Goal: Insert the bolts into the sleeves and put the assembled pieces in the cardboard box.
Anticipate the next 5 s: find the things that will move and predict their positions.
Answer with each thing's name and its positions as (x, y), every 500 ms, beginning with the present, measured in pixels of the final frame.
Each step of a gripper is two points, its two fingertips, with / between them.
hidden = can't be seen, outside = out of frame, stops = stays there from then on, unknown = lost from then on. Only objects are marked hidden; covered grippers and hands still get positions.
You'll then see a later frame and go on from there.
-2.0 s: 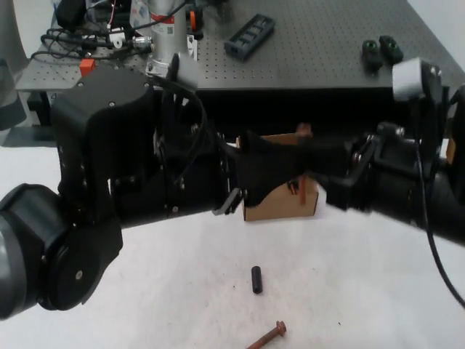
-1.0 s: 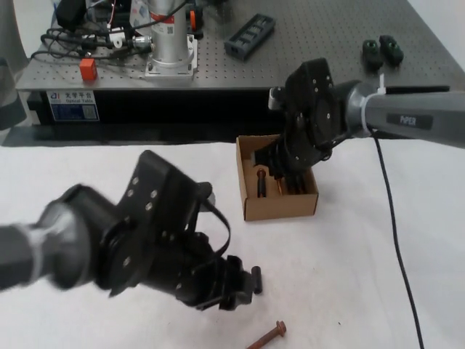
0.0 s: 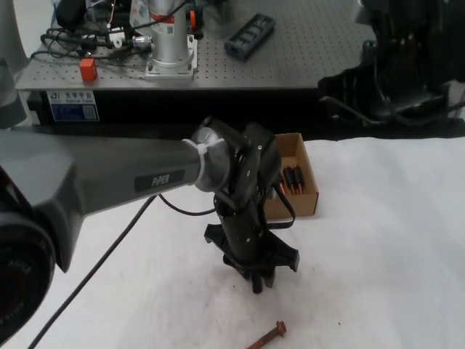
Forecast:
copper-coloured bolt: (264, 340) (264, 340) (264, 340) (264, 340) (262, 338) (262, 330) (260, 325) stops
left gripper: (270, 284)/(247, 278) (258, 290)/(246, 286) (217, 209)/(206, 204) (201, 194)/(189, 189) (176, 211)/(165, 205) (167, 221)/(155, 214) (167, 221)/(155, 214) (172, 227)/(161, 220) (174, 231)/(163, 223) stops
right gripper: (336, 113)/(352, 104) (352, 103)/(363, 93) (331, 265)/(354, 258) (277, 331)/(303, 334) (255, 337)/(280, 348) (257, 325)/(271, 331) (259, 321)/(268, 323) (257, 312)/(278, 315) (255, 314)/(278, 316) (255, 316)/(269, 318) (256, 314)/(264, 314)

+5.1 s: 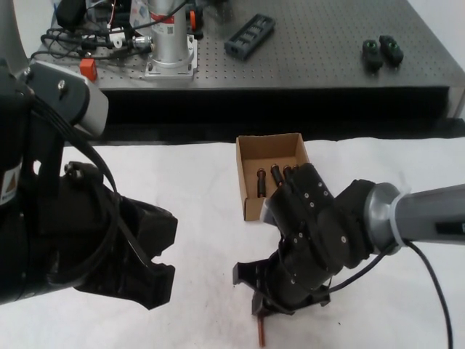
black sleeve: hidden (242, 270) (293, 257) (302, 230) (303, 231) (305, 233) (308, 227) (310, 217) (309, 198) (309, 198) (312, 189)
copper-coloured bolt: (260, 321) (304, 192) (327, 116) (323, 136) (319, 147) (314, 146) (315, 138) (316, 130) (323, 116) (323, 116) (323, 122)
left gripper: (174, 231)/(163, 223) (256, 270)/(246, 258) (307, 258)/(298, 246) (317, 231)/(307, 219) (317, 231)/(307, 219) (319, 233)/(309, 220) (322, 227)/(312, 214) (324, 217)/(314, 205) (323, 196)/(313, 186) (323, 197)/(314, 187) (326, 186)/(317, 177)
right gripper: (256, 313)/(264, 313) (300, 180)/(306, 172) (325, 97)/(331, 89) (320, 116)/(325, 108) (314, 126)/(319, 117) (310, 123)/(315, 115) (312, 114)/(317, 106) (314, 107)/(319, 99) (322, 92)/(327, 84) (322, 92)/(327, 84) (321, 99)/(326, 92)

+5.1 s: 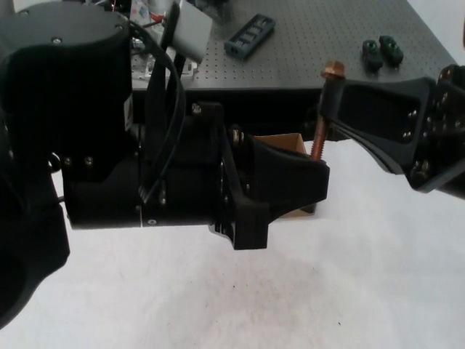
black sleeve: (313, 187) (304, 170) (296, 145) (278, 137) (269, 172) (268, 185) stops
copper-coloured bolt: (323, 123) (302, 173) (294, 153) (277, 143) (269, 175) (268, 187) stops
copper bolt with black sleeve: hidden hidden (262, 185) (262, 185) (262, 185) (258, 186) (252, 186) (257, 185) stops
left gripper: (327, 184)/(318, 175) (320, 166)/(311, 158) (305, 142)/(293, 137) (284, 135)/(273, 132) (274, 173)/(264, 171) (274, 171)/(258, 169) (252, 114)/(234, 112) (195, 146)/(178, 141) (165, 209)/(151, 203) (135, 271)/(125, 265) outside
right gripper: (321, 101)/(326, 94) (327, 113)/(315, 120) (378, 93)/(365, 107) (396, 104)/(384, 116) (395, 112)/(384, 124) (393, 119)/(384, 128) (387, 156)/(388, 151) (381, 217)/(384, 211) (390, 249)/(395, 242) (399, 282)/(405, 273) outside

